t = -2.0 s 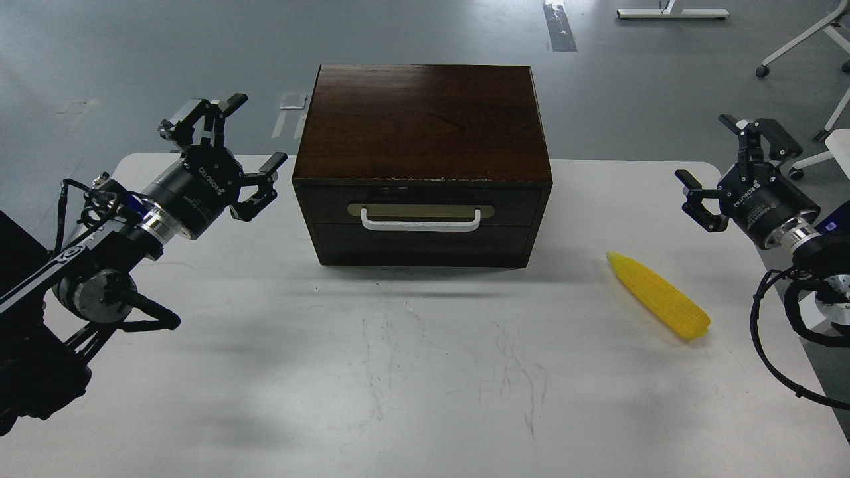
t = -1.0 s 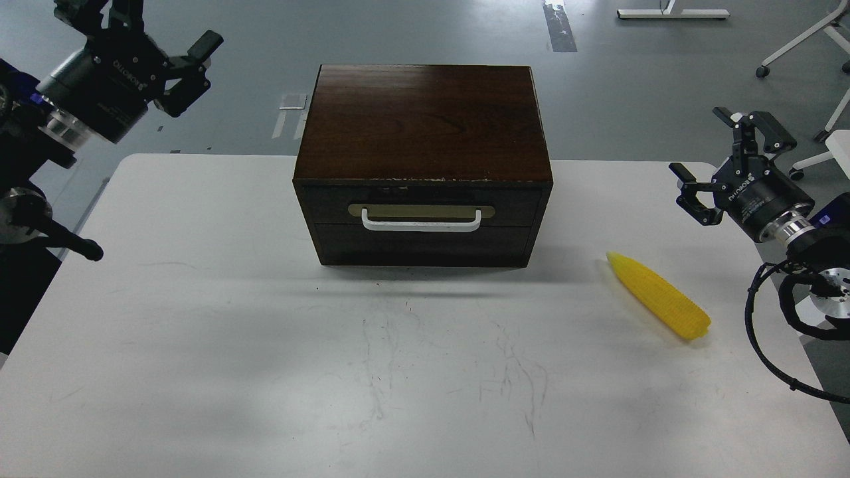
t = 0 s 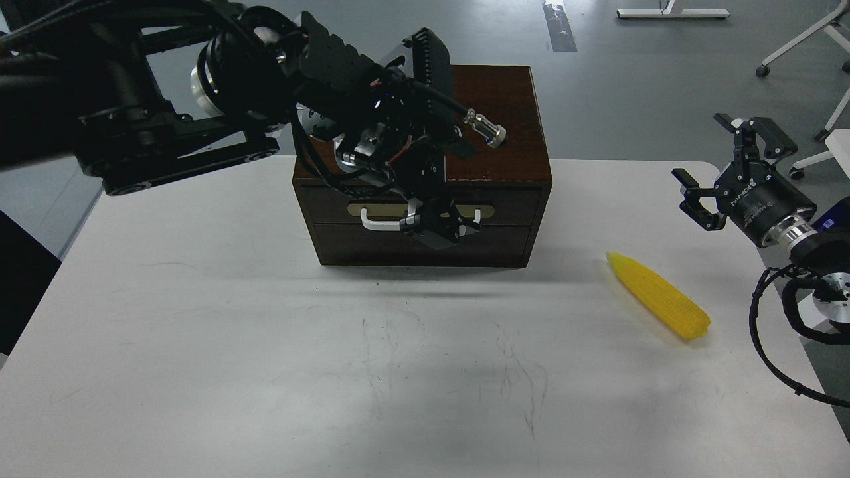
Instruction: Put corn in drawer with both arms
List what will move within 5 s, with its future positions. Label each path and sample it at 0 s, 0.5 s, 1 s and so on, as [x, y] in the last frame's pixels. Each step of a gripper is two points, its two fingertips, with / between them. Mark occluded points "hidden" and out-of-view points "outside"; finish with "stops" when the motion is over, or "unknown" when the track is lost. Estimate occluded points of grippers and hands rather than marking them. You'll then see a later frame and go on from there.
dark wooden drawer with white handle: [422, 207] [422, 207] [422, 207] [422, 207] [422, 207] [422, 207] [422, 213] [422, 228] stops
robot's left gripper: [460, 213]/[451, 146] [436, 243]/[439, 179] [425, 259]/[427, 198] [415, 266]/[416, 206] [411, 271]/[412, 212] [412, 276]/[412, 219] [414, 299]/[418, 241] [433, 331]/[443, 269] [425, 347]/[440, 283] [502, 320]/[496, 250] outside/[438, 50]

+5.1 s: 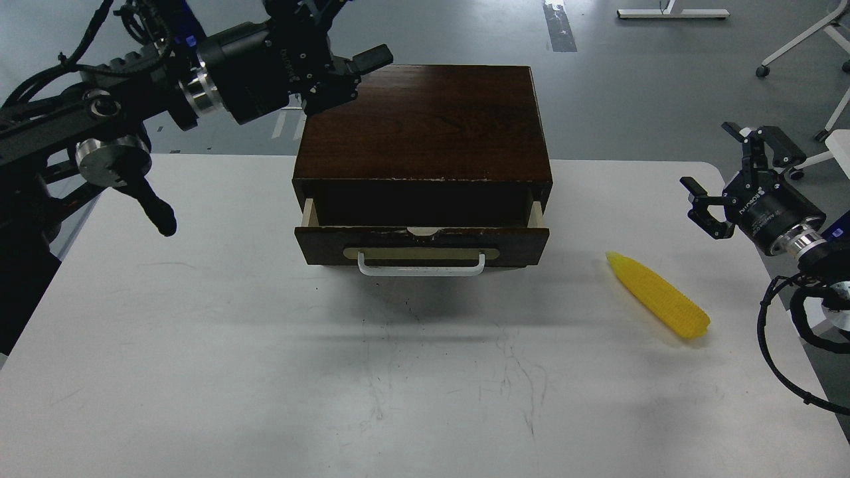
yellow corn cob: [660, 296] [660, 296] [660, 296] [660, 296] [660, 296] [660, 295] [660, 269] [655, 140] [571, 146] [481, 166] [438, 188]
robot's left gripper: outside/[407, 44] [192, 15]/[238, 76] [202, 67]/[245, 121] [213, 64]/[256, 120] [218, 65]/[261, 120] [222, 66]/[265, 121] [223, 67]/[266, 122] [223, 66]/[266, 122] [217, 61]/[262, 117] [212, 57]/[257, 113] [209, 55]/[255, 112]
robot's right gripper: [719, 118]/[678, 170] [734, 108]/[694, 162] [708, 87]/[713, 133] [662, 253]/[702, 244] [659, 281]/[700, 267] [659, 295]/[695, 281] [662, 297]/[664, 296] [660, 146]/[663, 145] [522, 111]/[524, 108] [441, 166]/[441, 162] [460, 195]/[462, 181]

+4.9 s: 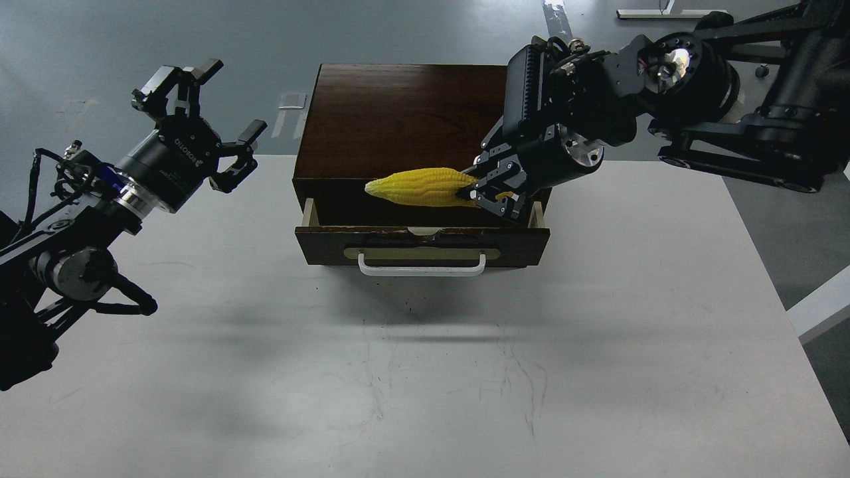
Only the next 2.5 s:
yellow corn cob: [436, 187] [456, 197] [476, 207] [490, 214] [483, 215] [483, 215]
robot's left gripper: [209, 54]/[255, 112] [209, 56]/[255, 113] [211, 57]/[256, 114] [210, 56]/[256, 112] [209, 61]/[256, 117] [207, 73]/[255, 126]
robot's right gripper: [459, 192]/[460, 180] [460, 218]/[464, 184] [458, 222]/[462, 184] [417, 172]/[431, 120] outside/[524, 19] [670, 36]/[636, 95]

